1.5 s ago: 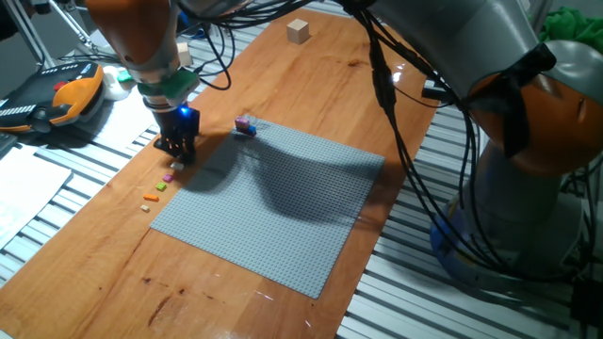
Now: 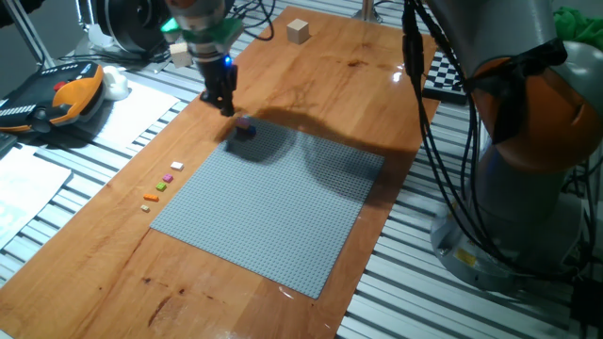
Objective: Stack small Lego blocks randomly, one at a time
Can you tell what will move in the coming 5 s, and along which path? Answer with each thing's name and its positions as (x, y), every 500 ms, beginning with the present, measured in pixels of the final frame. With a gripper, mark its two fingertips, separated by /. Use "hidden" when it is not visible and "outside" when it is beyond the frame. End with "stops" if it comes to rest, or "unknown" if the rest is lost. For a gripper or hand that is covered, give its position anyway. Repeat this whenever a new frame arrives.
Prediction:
dark green Lego brick: (227, 113) (230, 114) (234, 114) (238, 116) (241, 118) stops
gripper: (226, 112)/(229, 108) (227, 110)/(231, 106) (228, 112)/(232, 108) (235, 115)/(239, 111) (238, 119)/(242, 115) (238, 118)/(242, 115) (238, 118)/(242, 115) (238, 119)/(242, 115) (239, 121)/(242, 117) stops

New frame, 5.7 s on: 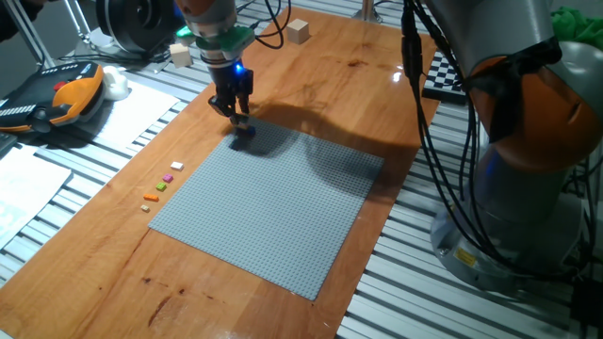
gripper: (234, 120)/(243, 111) (234, 116)/(243, 106) (239, 112)/(240, 111) (240, 116)/(240, 116) (240, 115)/(240, 115) (237, 107)/(237, 107) (231, 105)/(231, 105) (231, 105)/(231, 105) (229, 106)/(229, 106) stops

